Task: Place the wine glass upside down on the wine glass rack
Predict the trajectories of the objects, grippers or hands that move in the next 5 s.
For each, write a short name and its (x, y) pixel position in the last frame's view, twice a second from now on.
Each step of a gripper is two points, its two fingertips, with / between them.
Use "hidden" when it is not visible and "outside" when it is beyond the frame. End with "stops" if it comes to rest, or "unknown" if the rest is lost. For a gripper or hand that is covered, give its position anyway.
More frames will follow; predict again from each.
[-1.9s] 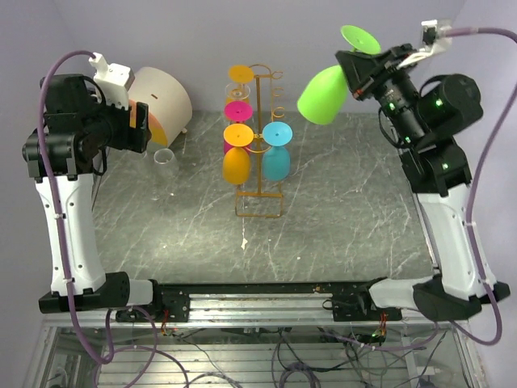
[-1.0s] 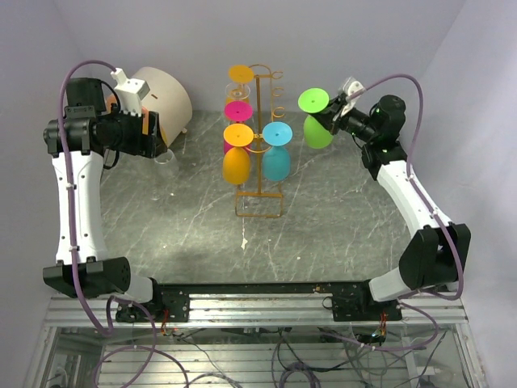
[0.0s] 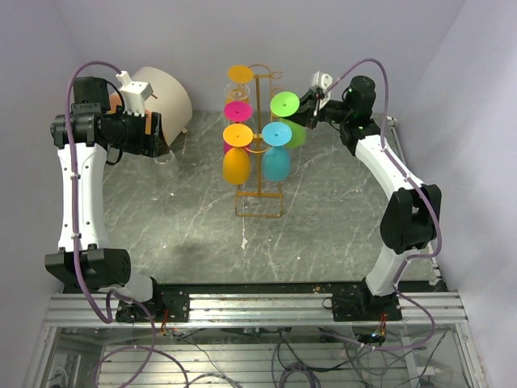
green wine glass: (291, 124) (289, 128) (284, 131) (279, 133) stops
clear champagne flute: (144, 168) (144, 168) (144, 168) (144, 168) (144, 168) (144, 168) (144, 168) (144, 168) (144, 168) (142, 155) (143, 108)
robot's left gripper: (148, 145)/(169, 150) (148, 145)/(169, 150) (148, 146)/(169, 151) (155, 142)/(174, 147) (155, 141)/(172, 146) (131, 129)/(149, 134) (122, 143)/(138, 147) (126, 148)/(135, 150) (130, 155)/(135, 156) (132, 151)/(132, 151) (109, 109)/(109, 109)
robot's right gripper: (280, 113)/(280, 111) (277, 119)/(277, 118) (271, 135)/(276, 110) (290, 132)/(303, 104) (329, 148)/(357, 137) (326, 189)/(346, 191) (319, 193)/(337, 196) (317, 198)/(335, 200) (316, 197)/(333, 200) (319, 192)/(336, 193) (327, 180)/(341, 175)

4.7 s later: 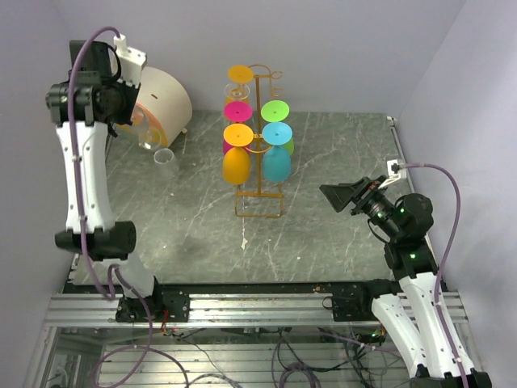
clear champagne flute: (140, 128) (146, 90) (154, 60) (165, 58) (172, 62) (175, 65) (174, 67) (175, 73) (185, 94) (207, 200) (189, 246)
robot's left gripper: (127, 115)/(127, 115) (106, 88)/(106, 88) (126, 64)/(126, 64) (131, 67)/(131, 67) (137, 74)/(137, 74) (139, 79)/(139, 79) (138, 80)/(138, 80) (129, 81)/(139, 85) (92, 84)/(140, 103) (106, 85)/(146, 97) (147, 129)/(171, 130)
robot's right gripper: (322, 185)/(338, 184) (338, 153)/(340, 154) (260, 73)/(250, 90) (206, 66)/(198, 82) (190, 55)/(180, 68) (185, 50)/(179, 56) (180, 51)/(177, 54) (181, 58)/(178, 60) (188, 59)/(187, 61) (210, 64)/(210, 65) (248, 67)/(249, 67)

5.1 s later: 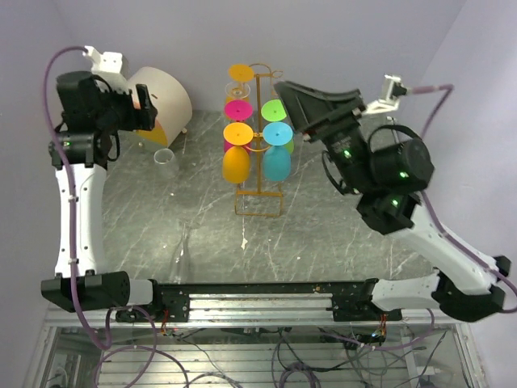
clear champagne flute: (183, 252) (155, 251) (121, 256) (92, 261) (80, 262) (81, 261) stops
clear wine glass: (168, 168) (168, 168) (168, 168) (168, 168) (162, 152) (149, 119) (137, 87) (148, 82) (159, 86) (167, 90) (171, 90)
robot's left gripper: (129, 108)/(157, 112) (136, 136)/(158, 140) (148, 144)/(165, 147) (150, 150)/(162, 152) (160, 156)/(160, 156) (155, 148)/(155, 148) (109, 86)/(109, 86) (124, 79)/(124, 79) (123, 85)/(123, 85) (135, 90)/(135, 90) (137, 90)/(137, 90)
robot's right gripper: (276, 82)/(283, 81) (296, 169)/(313, 164) (329, 191)/(340, 190) (320, 192)/(334, 192) (322, 192)/(336, 191) (327, 195)/(339, 190) (264, 155)/(268, 139) (193, 114)/(186, 130) (199, 84)/(182, 103) (187, 73)/(177, 83) (180, 78)/(178, 79)

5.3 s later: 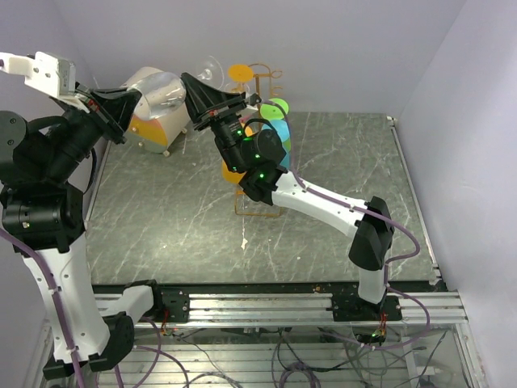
clear wine glass: (171, 90) (181, 75) (209, 79) (319, 73) (356, 75) (330, 93) (301, 100) (290, 103) (282, 107) (279, 109) (278, 110)
robot's left gripper: (137, 90)/(137, 90) (126, 90)/(153, 106) (108, 80)/(143, 97) (109, 92)/(143, 97) (116, 121)/(147, 125) (123, 135)/(153, 140) (131, 139)/(159, 145) (131, 145)/(159, 150) (123, 153)/(152, 158) (102, 172)/(131, 186) (80, 180)/(108, 196)
robot's right gripper: (181, 77)/(180, 78) (190, 57)/(189, 58) (216, 61)/(216, 62) (341, 46)/(342, 46) (377, 54)/(379, 55) (315, 85)/(317, 84) (297, 87)/(298, 85) (278, 100)/(279, 99) (277, 107)/(281, 99) (278, 119)/(292, 99) (282, 116)/(300, 93)

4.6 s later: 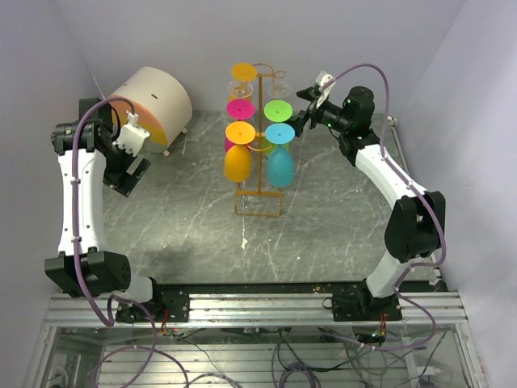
clear champagne flute: hidden (82, 260) (82, 260) (82, 260) (82, 260) (81, 260) (79, 260) (83, 256) (111, 217) (153, 188) (164, 192)
robot's left gripper: (100, 178)/(127, 194) (73, 181)/(101, 196) (67, 190)/(85, 210) (85, 204)/(88, 222) (77, 209)/(80, 227) (83, 223)/(85, 238) (84, 230)/(85, 233) (87, 230)/(87, 230) (109, 180)/(109, 180) (145, 146)/(145, 146) (156, 147)/(156, 147)
robot's right gripper: (279, 118)/(295, 94) (287, 119)/(306, 96) (324, 127)/(354, 116) (354, 146)/(385, 150) (357, 150)/(387, 158) (358, 150)/(387, 158) (359, 150)/(387, 158) (359, 150)/(387, 158) (329, 169)/(354, 164) (303, 234)/(307, 213) (215, 269)/(227, 238)

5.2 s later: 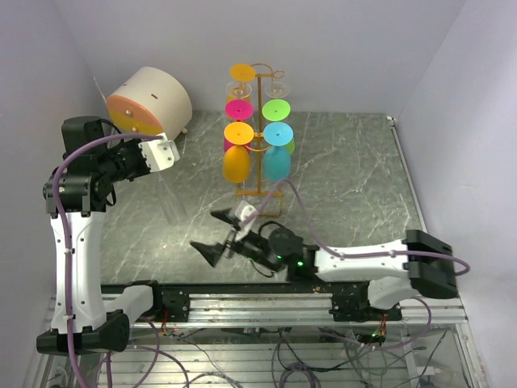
clear champagne flute: (167, 194) (167, 206) (168, 207) (169, 206) (171, 204) (176, 202) (187, 209) (237, 208) (292, 209) (326, 181) (328, 134)
robot's left gripper: (156, 151)/(156, 151) (157, 168)/(157, 168) (157, 170)/(157, 170) (158, 169)/(158, 169) (158, 169)/(158, 169) (136, 136)/(159, 171) (90, 116)/(132, 135) (92, 128)/(128, 133) (109, 134)/(138, 138) (116, 138)/(144, 143) (133, 146)/(157, 152)
robot's right gripper: (191, 241)/(210, 213) (155, 178)/(170, 161) (148, 192)/(157, 180) (149, 192)/(153, 187) (150, 192)/(153, 188) (160, 185)/(163, 183) (177, 194)/(179, 191) (227, 191)/(230, 188) (281, 192)/(284, 191) (318, 166)/(321, 166) (316, 113)/(318, 112)

